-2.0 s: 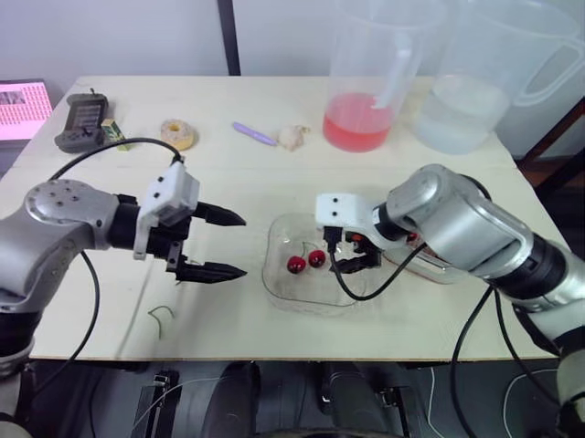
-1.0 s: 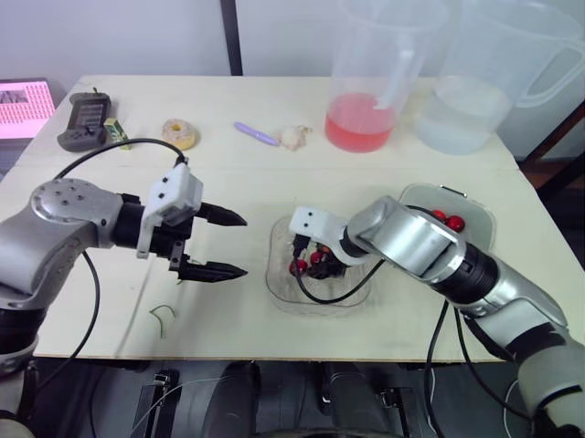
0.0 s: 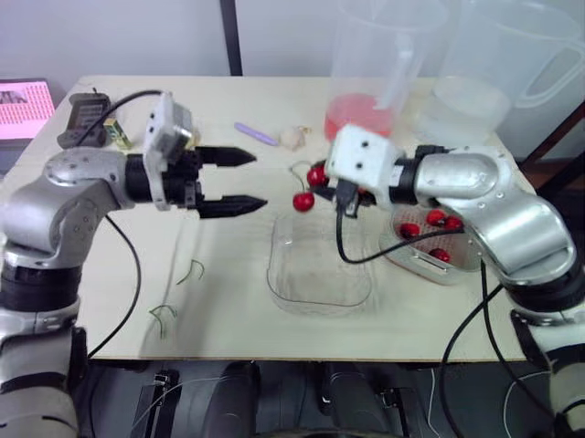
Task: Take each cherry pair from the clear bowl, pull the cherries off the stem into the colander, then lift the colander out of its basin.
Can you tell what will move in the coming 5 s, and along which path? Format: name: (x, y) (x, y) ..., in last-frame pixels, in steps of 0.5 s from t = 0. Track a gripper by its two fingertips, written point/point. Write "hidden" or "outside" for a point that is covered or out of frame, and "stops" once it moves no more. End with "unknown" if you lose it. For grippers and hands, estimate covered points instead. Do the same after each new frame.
red cherry: (317, 176) (318, 146) (320, 116) (309, 115) (309, 115) (292, 106) (299, 139) (306, 172) (307, 173) (309, 174) (314, 192)
red cherry: (303, 201) (298, 165) (292, 130) (281, 130) (280, 130) (263, 120) (268, 149) (272, 178) (273, 178) (274, 179) (276, 187)
green forked cherry stem: (300, 173) (306, 135) (312, 97) (304, 96) (303, 96) (282, 88) (290, 118) (298, 149) (299, 149) (300, 150) (302, 164)
red cherry: (439, 256) hidden hidden hidden hidden hidden hidden hidden hidden hidden (421, 252)
left gripper: (257, 159)/(268, 202) (271, 118)/(292, 149) (286, 77)/(316, 97) (316, 72)/(327, 76) (312, 74)/(321, 78) (292, 59)/(299, 62) (304, 94)/(310, 98) (315, 128)/(322, 133) (316, 128)/(323, 134) (317, 129)/(323, 134) (321, 141)/(327, 146)
right gripper: (314, 167)/(311, 189) (316, 140)/(308, 156) (317, 114)/(306, 123) (307, 111)/(293, 120) (307, 111)/(293, 119) (354, 124)/(317, 133) (330, 141)/(302, 157) (306, 159)/(287, 182) (307, 161)/(289, 179) (307, 164)/(291, 177) (313, 181)/(298, 196)

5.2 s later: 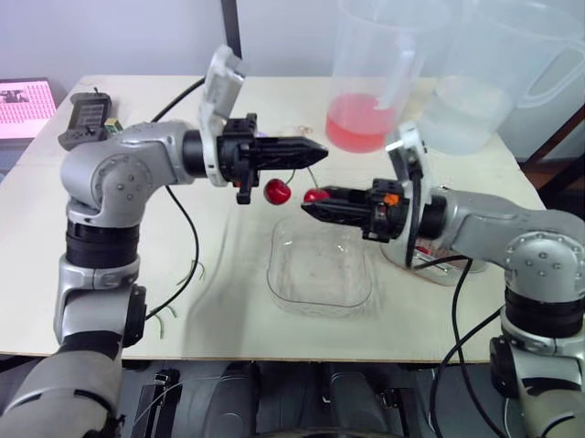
red cherry: (317, 201) (362, 210) (422, 195) hidden hidden hidden hidden hidden hidden (452, 259) (456, 261)
red cherry: (277, 192) (275, 187) (276, 186) (281, 184) (285, 182) (285, 182) (284, 191) (282, 214) (351, 213) (440, 226) (446, 244)
green forked cherry stem: (303, 171) (296, 168) (296, 167) (301, 165) (306, 162) (307, 162) (307, 162) (305, 162) (286, 160) (248, 164) (215, 197)
red cherry: hidden hidden (414, 227) (413, 224) hidden hidden hidden (408, 210) stops
left gripper: (323, 147)/(328, 152) (318, 140)/(324, 145) (318, 137)/(324, 143) (324, 134)/(330, 140) (330, 131)/(336, 136) (331, 131)/(336, 135) (331, 131)/(337, 135) (333, 131)/(338, 136) (311, 130)/(317, 134) (271, 137)/(276, 142) (236, 174)/(242, 178)
right gripper: (316, 189)/(301, 206) (362, 198)/(346, 214) (429, 195)/(409, 218) (393, 198)/(372, 230) (303, 173)/(285, 201) (296, 173)/(279, 191) (290, 181)/(274, 194) (287, 203)/(272, 217) (354, 202)/(341, 218) (446, 208)/(433, 233) (443, 201)/(436, 245)

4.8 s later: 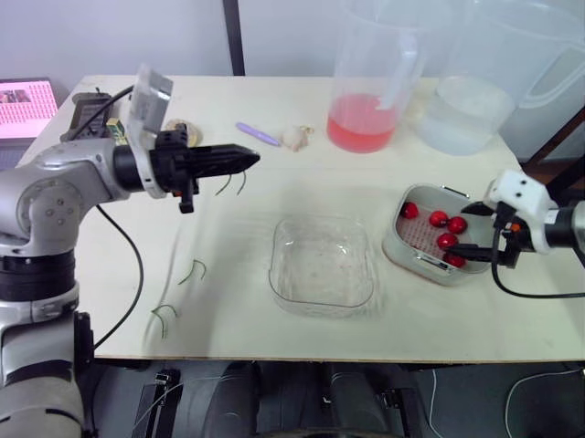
red cherry: (447, 242) (444, 247) (442, 249) (441, 250) (440, 251) (439, 253) (439, 254) (442, 255) (440, 255) hidden hidden
green forked cherry stem: (233, 177) (188, 226) (181, 249) (184, 266) stops
grey-green colander: (441, 231) (441, 231) (441, 231) (441, 231) (441, 231) (442, 232) (443, 233) (446, 233) (445, 232) (451, 230) (455, 221)
red cherry: (409, 211) (407, 210) (407, 210) (408, 210) (408, 210) (409, 211) (410, 212) (413, 212) (414, 213) (427, 214) (435, 204)
red cherry: (438, 219) (438, 219) (438, 219) (438, 219) (438, 219) (439, 220) (440, 221) (442, 222) (441, 220) (443, 215) (452, 206)
left gripper: (255, 153)/(261, 158) (208, 205)/(213, 209) (183, 228)/(193, 238) (164, 244)/(180, 262) (192, 231)/(206, 256) (233, 210)/(242, 243) (273, 189)/(278, 230) (269, 188)/(277, 229) (264, 190)/(273, 234) (263, 188)/(273, 232) (268, 186)/(278, 230)
right gripper: (461, 210)/(444, 249) (417, 188)/(424, 239) (399, 185)/(407, 236) (387, 186)/(391, 235) (411, 194)/(402, 239) (444, 205)/(420, 245) (477, 215)/(439, 251) (456, 242)/(429, 276) (435, 254)/(421, 270) (432, 249)/(421, 262) (442, 240)/(431, 253)

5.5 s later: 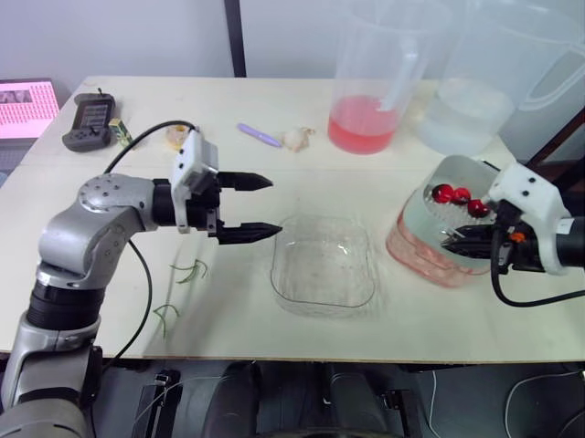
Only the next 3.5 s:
grey-green colander: (459, 212) (461, 209) (459, 216) (440, 196) (372, 162) (350, 181) (348, 182) (346, 184)
red cherry: (442, 193) (445, 191) (441, 197) (421, 180) (346, 155) (326, 177) (324, 179) (323, 181)
red cherry: (461, 196) (464, 194) (460, 199) (439, 181) (360, 151) (338, 172) (336, 173) (334, 175)
red cherry: (478, 208) (482, 207) (479, 212) (461, 195) (395, 161) hidden hidden (360, 179)
left gripper: (273, 184)/(282, 228) (272, 186)/(280, 231) (271, 187)/(279, 232) (267, 188)/(275, 233) (250, 195)/(264, 238) (232, 198)/(251, 241) (215, 193)/(237, 230) (198, 188)/(224, 219)
right gripper: (452, 231)/(441, 245) (455, 228)/(443, 242) (452, 235)/(441, 249) (435, 217)/(426, 233) (365, 185)/(362, 203) (360, 199)/(356, 214) (429, 193)/(411, 217) (498, 188)/(466, 219)

